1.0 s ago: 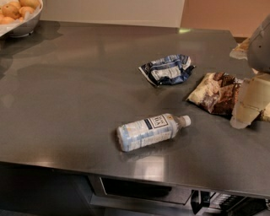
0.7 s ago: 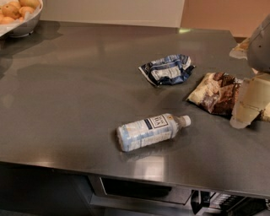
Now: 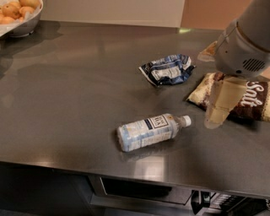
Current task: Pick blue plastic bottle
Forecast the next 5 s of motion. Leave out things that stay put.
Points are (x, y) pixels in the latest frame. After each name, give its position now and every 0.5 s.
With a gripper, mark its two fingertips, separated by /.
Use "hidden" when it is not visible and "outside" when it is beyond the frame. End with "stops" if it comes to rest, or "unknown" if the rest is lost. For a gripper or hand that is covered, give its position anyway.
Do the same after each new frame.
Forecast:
blue and white plastic bottle: (151, 132) (151, 132) (151, 132) (151, 132) (151, 132) (151, 132) (151, 132) (151, 131) (151, 129) (153, 122) (153, 112)
robot gripper: (199, 58)/(211, 127) (176, 66)/(191, 129) (157, 78)/(178, 137) (150, 87)/(175, 145) (146, 94)/(173, 150) (144, 98)/(173, 154) (145, 107)/(166, 149) (147, 116)/(160, 142) (148, 116)/(159, 139) (150, 108)/(161, 132) (150, 97)/(162, 121)

